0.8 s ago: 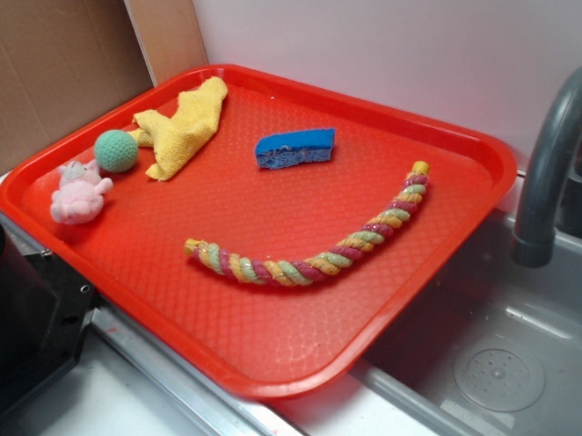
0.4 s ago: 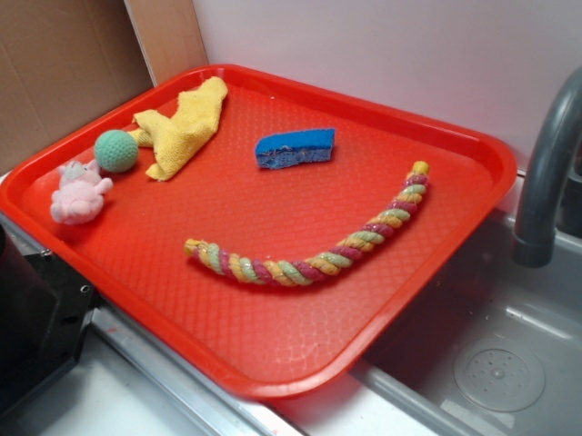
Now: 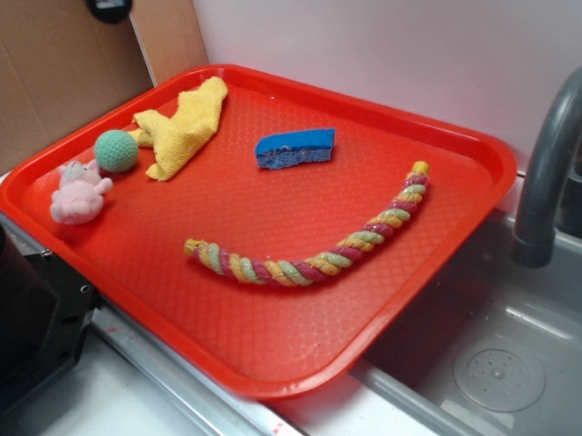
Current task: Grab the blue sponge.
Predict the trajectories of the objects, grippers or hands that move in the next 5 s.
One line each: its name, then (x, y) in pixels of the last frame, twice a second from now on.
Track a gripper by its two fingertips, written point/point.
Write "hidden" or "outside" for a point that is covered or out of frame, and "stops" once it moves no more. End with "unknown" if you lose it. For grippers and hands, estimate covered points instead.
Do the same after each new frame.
robot's right gripper: (120, 5)/(140, 32) (256, 82)/(245, 118) (271, 157)/(275, 197) (271, 159)/(279, 197) (247, 60)/(252, 92) (242, 57)/(247, 88) (256, 76)/(263, 108) (273, 104)/(279, 136) (259, 102)/(265, 136) (300, 122)/(305, 157) (318, 137)/(321, 173)

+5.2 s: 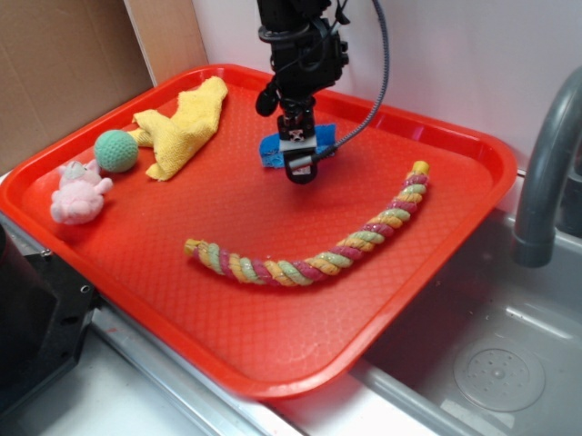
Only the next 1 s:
blue sponge: (297, 146) (297, 149) (280, 141)
robot's right gripper: (321, 143)/(323, 180) (324, 149)/(326, 185) (311, 144)/(312, 169)

